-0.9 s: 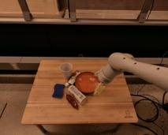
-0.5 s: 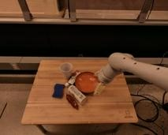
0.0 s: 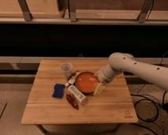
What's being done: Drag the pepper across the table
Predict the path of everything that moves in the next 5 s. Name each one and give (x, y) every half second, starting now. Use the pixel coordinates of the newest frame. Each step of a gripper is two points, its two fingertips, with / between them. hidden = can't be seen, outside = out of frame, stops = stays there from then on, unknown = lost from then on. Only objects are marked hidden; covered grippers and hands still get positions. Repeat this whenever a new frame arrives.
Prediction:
robot's right gripper: (94, 94)/(93, 77) (94, 94)/(93, 77) (94, 94)/(93, 77) (94, 95)/(94, 78) (96, 105)/(95, 87) (77, 98)/(82, 80) (69, 88)/(79, 73) (54, 105)/(61, 88) (56, 110)/(62, 95) (56, 110)/(63, 95) (58, 111)/(67, 96)

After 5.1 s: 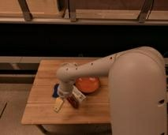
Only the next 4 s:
dark red dried pepper: (72, 101) (72, 101) (72, 101) (72, 102) (69, 104) (66, 107) (63, 106) (59, 105) (55, 104)
robot's right gripper: (58, 111)/(67, 97) (56, 114)/(67, 101) (58, 112)/(69, 100) (61, 112)/(73, 100) (63, 112)/(74, 100) (64, 110)/(70, 103) (66, 107)/(67, 106) (64, 105)/(64, 105) (58, 103)/(58, 102)

